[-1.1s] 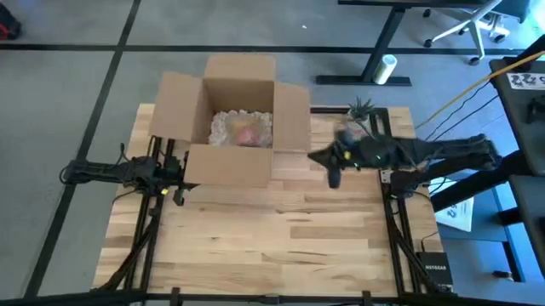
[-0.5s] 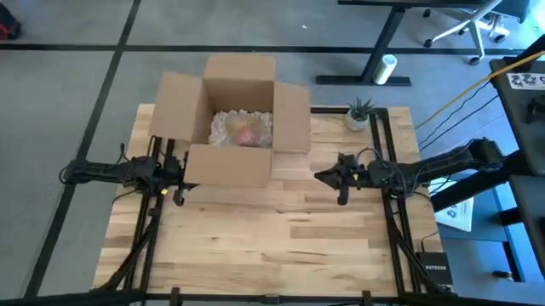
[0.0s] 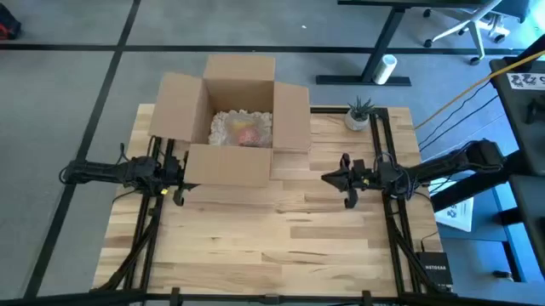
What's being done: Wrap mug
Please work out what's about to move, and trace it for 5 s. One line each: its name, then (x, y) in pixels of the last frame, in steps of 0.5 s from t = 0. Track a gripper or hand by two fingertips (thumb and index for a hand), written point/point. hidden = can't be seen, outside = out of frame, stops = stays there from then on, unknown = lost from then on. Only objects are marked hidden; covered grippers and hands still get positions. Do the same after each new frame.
right gripper: (321, 178)/(321, 176) (327, 172)/(327, 170) (336, 164)/(336, 162) stops

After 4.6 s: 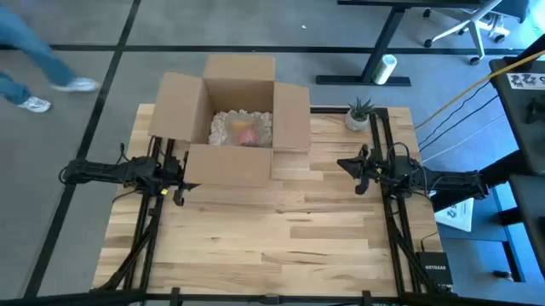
left gripper: (200, 184)/(200, 182) (206, 177)/(206, 174) (211, 169)/(211, 167) (215, 165)/(215, 162) stops
human hand: outside outside outside (271, 51)/(266, 58) (369, 55)/(361, 63) (435, 58)/(426, 65) outside outside outside outside outside

